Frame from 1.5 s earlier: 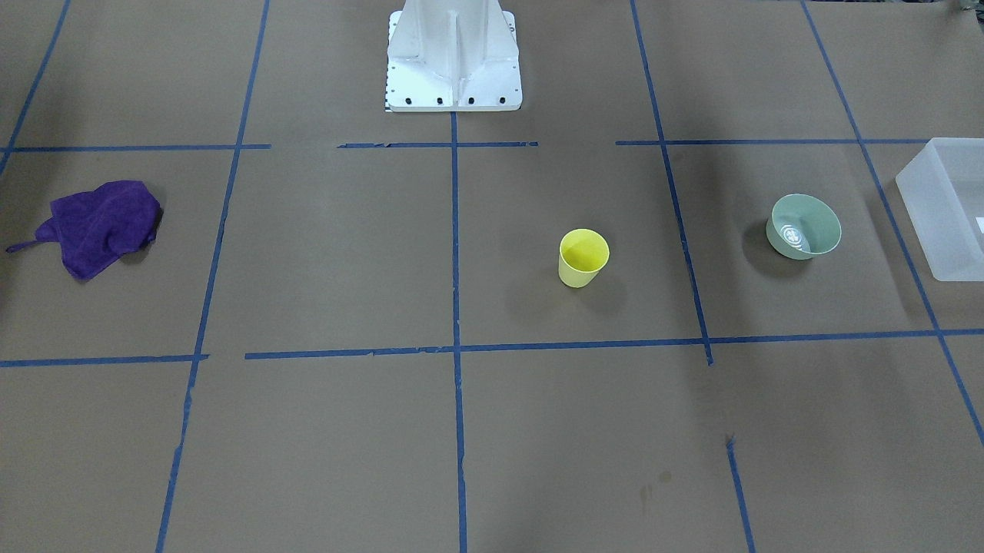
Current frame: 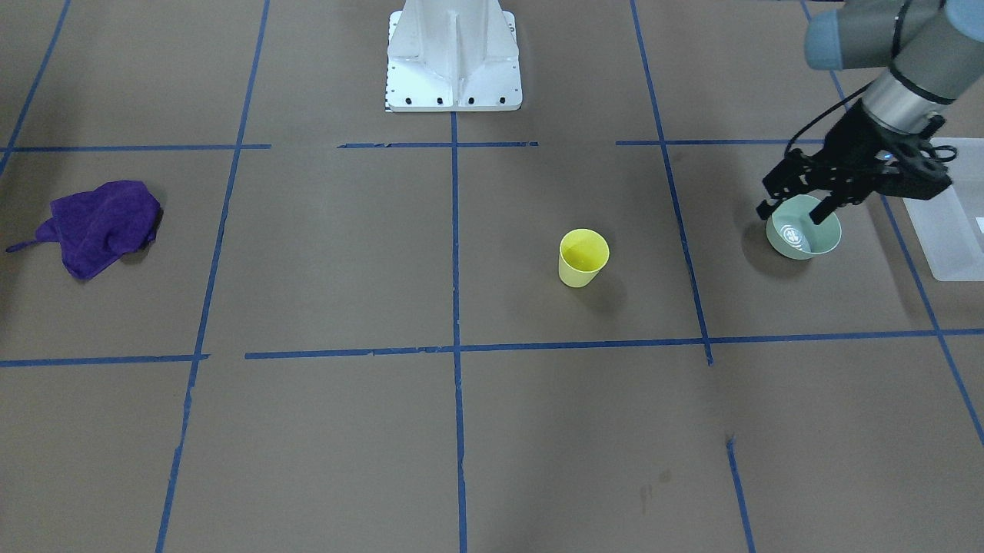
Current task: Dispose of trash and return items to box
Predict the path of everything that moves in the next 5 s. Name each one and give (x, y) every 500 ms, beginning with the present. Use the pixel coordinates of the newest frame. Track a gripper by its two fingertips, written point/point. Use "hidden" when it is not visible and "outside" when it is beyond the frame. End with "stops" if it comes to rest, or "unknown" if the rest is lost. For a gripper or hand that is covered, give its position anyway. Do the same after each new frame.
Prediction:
yellow cup: (583, 257) (583, 257) (583, 257) (583, 257) (582, 257) (597, 255) (647, 252) hidden hidden hidden hidden
robot's left gripper: (812, 224)/(762, 219) (677, 226)/(626, 225) (638, 240)/(586, 241) (633, 254)/(584, 254) (619, 261)/(593, 261) (602, 254)/(600, 254) (649, 249)/(647, 249) (782, 268)/(779, 268) (964, 277)/(961, 276) outside outside
robot's right gripper: outside outside outside outside outside outside outside (84, 252)/(32, 251) (142, 238)/(93, 235) (139, 226)/(95, 223) (127, 222)/(123, 221)

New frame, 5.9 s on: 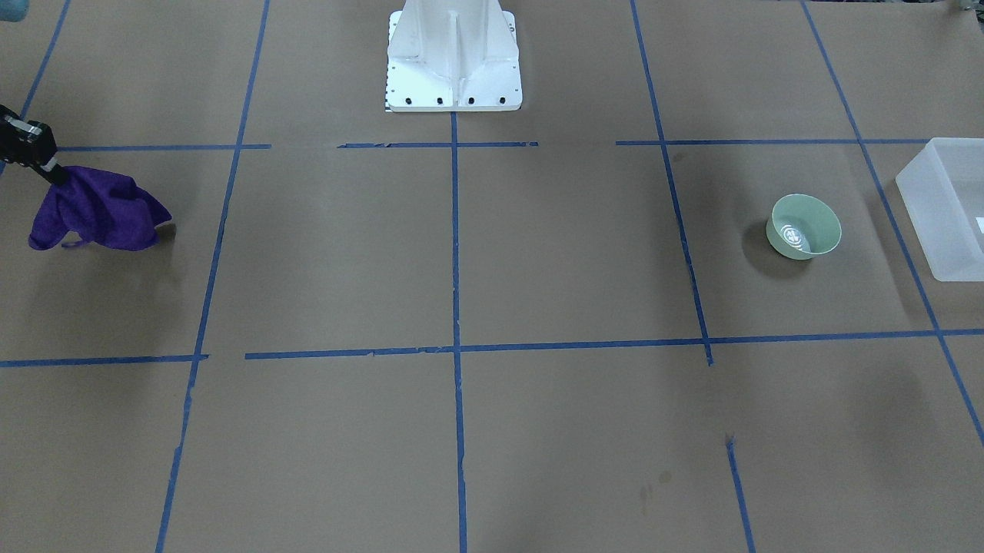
purple cloth: (98, 210) (60, 217) (21, 224) hidden hidden hidden hidden hidden hidden hidden hidden
robot's left gripper: outside outside outside outside outside outside (953, 232)/(897, 224) (901, 246)/(850, 238) (902, 247)/(851, 239) (886, 243)/(838, 235) (862, 232)/(816, 224)
robot's right gripper: (79, 189)/(79, 189) (8, 175)/(8, 175) outside outside outside outside outside outside outside outside outside

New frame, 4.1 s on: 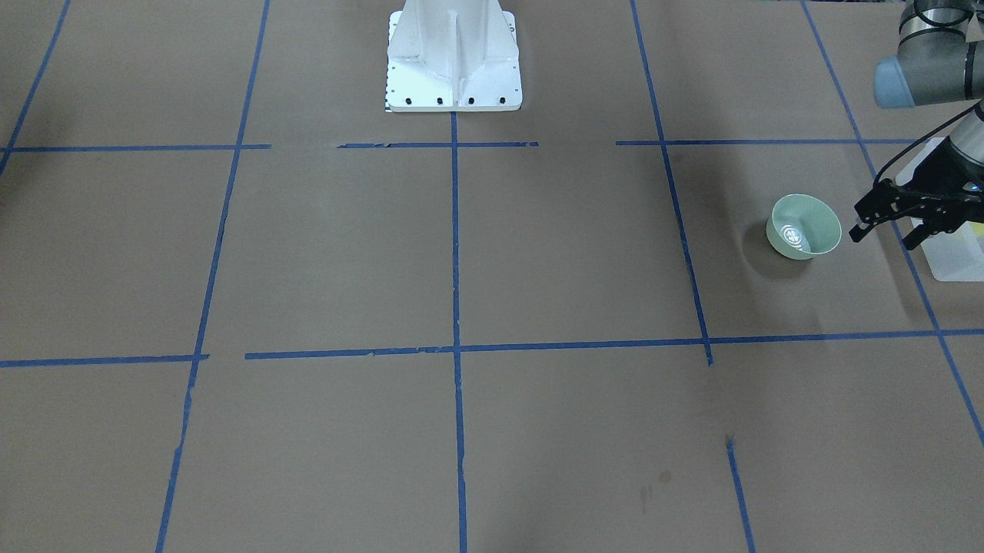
pale green bowl: (803, 226) (803, 226) (803, 226) (800, 221) (796, 214) (834, 209) (899, 203) (956, 198) hidden hidden hidden
robot's left gripper: (901, 247)/(851, 240) (879, 240)/(832, 232) (858, 231)/(813, 223) (841, 231)/(813, 227) (823, 227)/(822, 227) (825, 204)/(824, 203) (889, 204)/(887, 203) outside outside outside outside

